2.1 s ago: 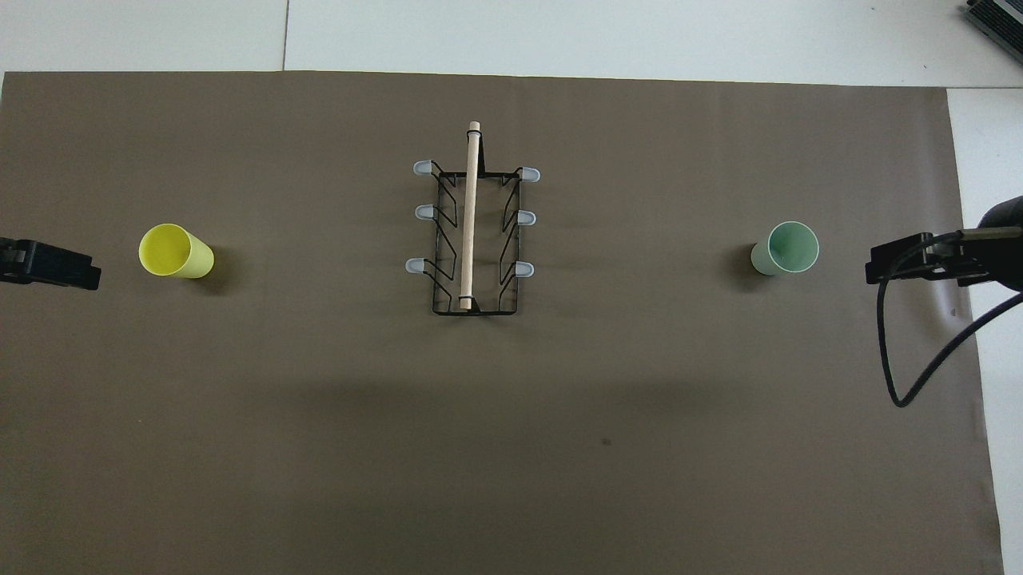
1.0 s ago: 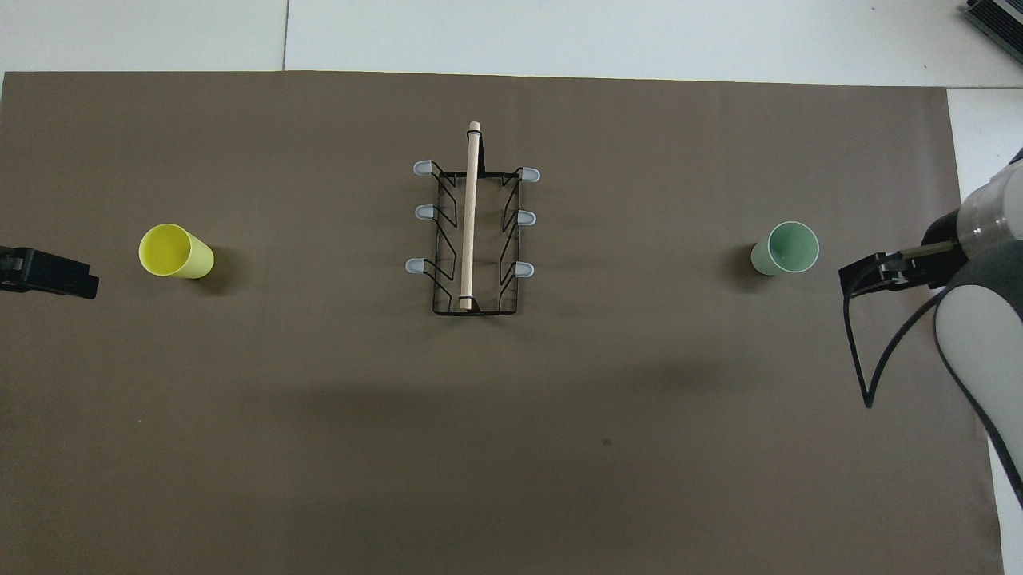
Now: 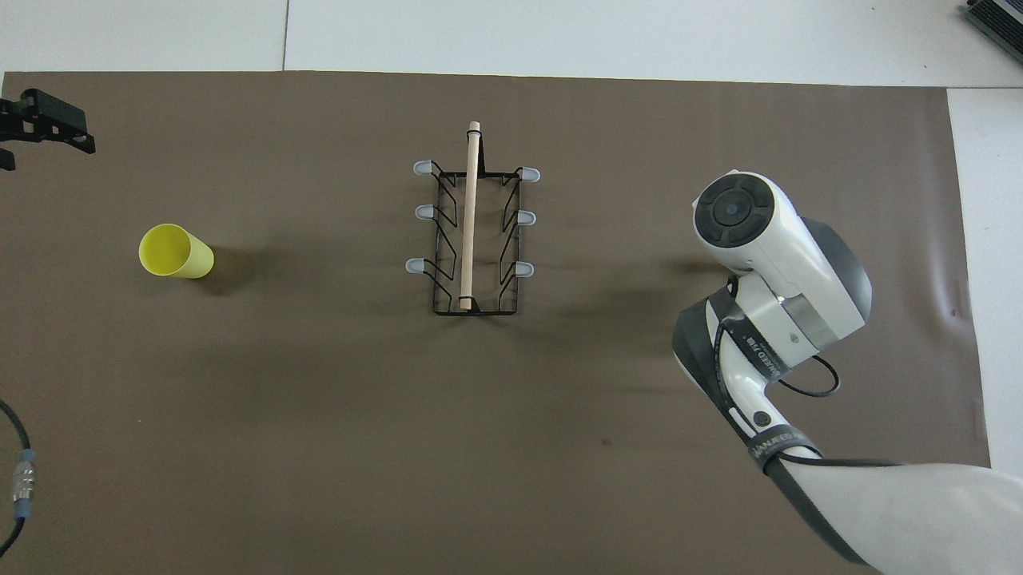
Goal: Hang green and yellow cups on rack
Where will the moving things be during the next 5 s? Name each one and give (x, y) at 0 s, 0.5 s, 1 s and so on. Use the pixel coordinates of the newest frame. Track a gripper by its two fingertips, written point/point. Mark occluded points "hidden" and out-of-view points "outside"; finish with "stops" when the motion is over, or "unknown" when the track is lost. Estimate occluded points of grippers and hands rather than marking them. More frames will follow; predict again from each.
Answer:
yellow cup: (176, 252) (176, 252) (176, 252) (176, 252) (176, 252) (176, 252) (176, 252) (176, 252) (176, 251) (161, 244) (128, 232)
pale green cup: hidden (785, 249) (785, 249) (785, 249) (785, 249) (785, 249) (807, 246) (813, 238) (785, 220) (735, 185) (686, 168)
robot's left gripper: (84, 144)/(9, 162) (54, 138)/(14, 193) (81, 183)/(62, 247) (99, 207)/(101, 269) (120, 239)/(138, 293) (142, 245)/(170, 292) (155, 243)/(188, 284) (172, 237)/(210, 275) (179, 234)/(215, 267) (177, 231)/(204, 256) (129, 211)/(161, 239)
robot's right gripper: (786, 231)/(778, 291) (779, 227)/(797, 284) (766, 231)/(790, 282) (767, 229)/(788, 281) (767, 225)/(787, 277) (779, 225)/(795, 273) (790, 222)/(797, 263) (835, 220)/(824, 264) (796, 210)/(773, 249) (743, 170)/(713, 204) (681, 160)/(651, 187)

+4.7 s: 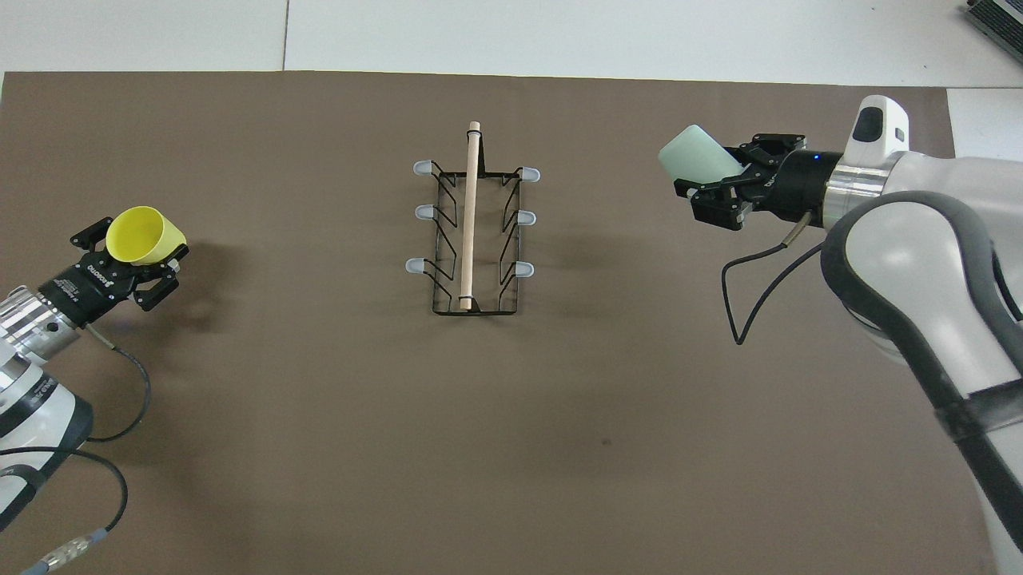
yellow cup: (145, 236) (111, 227) (80, 210) (57, 203) (50, 212) (76, 226) (114, 231) (145, 219) (166, 209) (163, 215) (183, 224)
pale green cup: (703, 163) (669, 172) (620, 198) (572, 221) (537, 236) (522, 244) (518, 249) (520, 253) (521, 256) (522, 267) (524, 275)
robot's left gripper: (154, 218)/(184, 244) (109, 200)/(142, 231) (73, 173)/(105, 214) (48, 178)/(71, 226) (57, 174)/(65, 227) (89, 190)/(76, 241) (132, 195)/(108, 244) (142, 184)/(125, 237) (154, 169)/(136, 225) (172, 178)/(151, 235) (207, 197)/(184, 254)
robot's right gripper: (710, 157)/(679, 187) (659, 169)/(629, 192) (593, 208)/(563, 230) (565, 211)/(535, 236) (536, 225)/(506, 253) (527, 229)/(499, 258) (523, 233)/(495, 264) (526, 236)/(498, 267) (527, 241)/(500, 271) (537, 241)/(499, 283) (557, 229)/(516, 270)

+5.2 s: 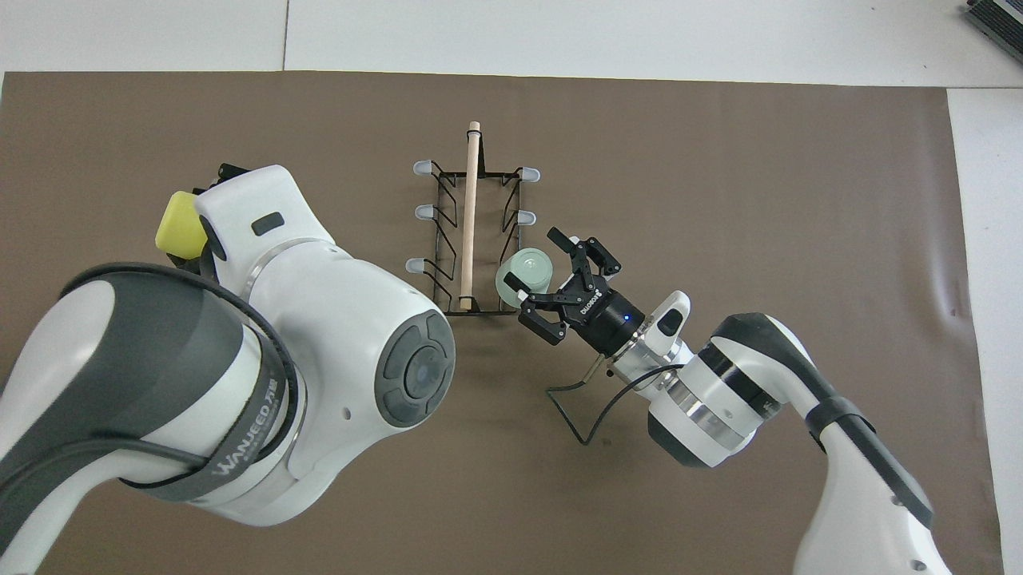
yellow cup: (193, 227) (248, 241) (324, 243) (376, 254) (394, 260) (401, 265) (411, 269) (420, 265) (422, 266) hidden (422, 267)
robot's left gripper: (220, 199)/(196, 255) (269, 215)/(243, 266) (343, 216)/(320, 261) (370, 225)/(348, 269) (388, 232)/(366, 273) (398, 237)/(376, 278) (407, 238)/(383, 283) (416, 221)/(386, 282) (410, 221)/(374, 280) (357, 208)/(307, 261) (289, 239)/(226, 282)
robot's right gripper: (596, 206)/(551, 247) (702, 170)/(655, 220) (790, 159)/(750, 219) (850, 157)/(815, 221) (900, 160)/(859, 223) (960, 178)/(903, 234) (1006, 208)/(928, 243) (994, 269)/(904, 266) (983, 274)/(896, 269) (973, 284)/(888, 277) (944, 288)/(857, 285)

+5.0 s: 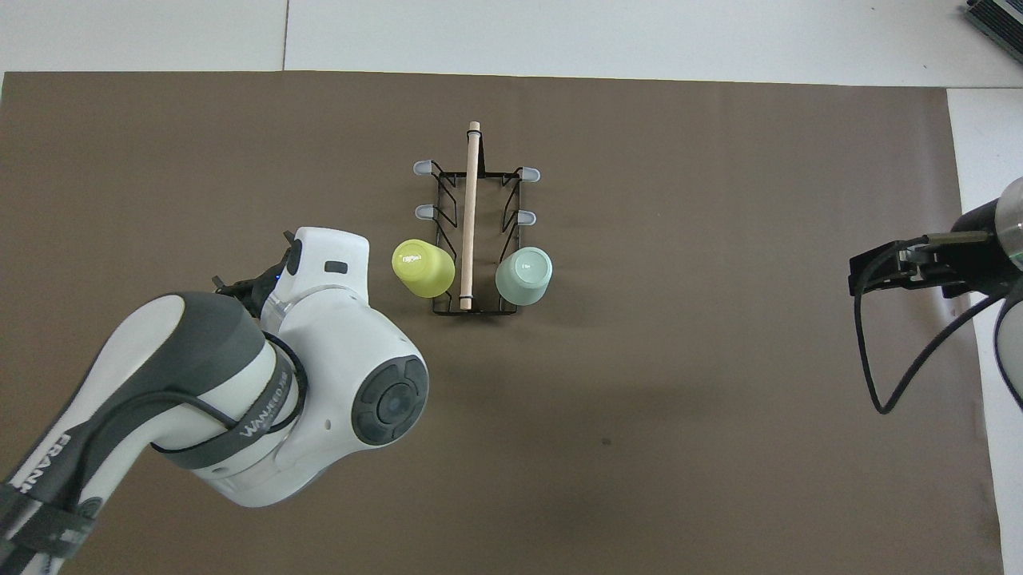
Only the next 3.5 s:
robot's left gripper: (287, 239)/(223, 281) (210, 231)/(126, 255) (138, 221)/(45, 226) (102, 230)/(6, 229) (96, 270)/outside (109, 285)/(14, 278) (92, 285)/outside (94, 285)/outside

